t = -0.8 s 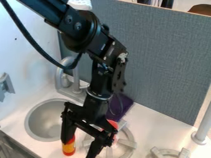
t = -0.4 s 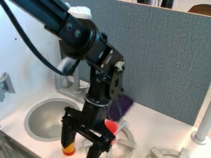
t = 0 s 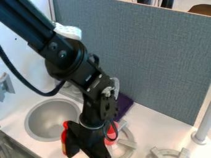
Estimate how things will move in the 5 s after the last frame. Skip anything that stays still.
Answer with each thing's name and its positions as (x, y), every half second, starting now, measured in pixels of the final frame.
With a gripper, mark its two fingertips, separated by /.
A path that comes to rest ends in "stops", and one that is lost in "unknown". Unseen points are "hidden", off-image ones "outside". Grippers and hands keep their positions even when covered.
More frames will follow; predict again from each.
black robot gripper: (69, 157)/(94, 157) (84, 157)/(109, 157) outside outside outside outside (137, 157)/(163, 157) outside outside outside (156, 157)/(185, 157)

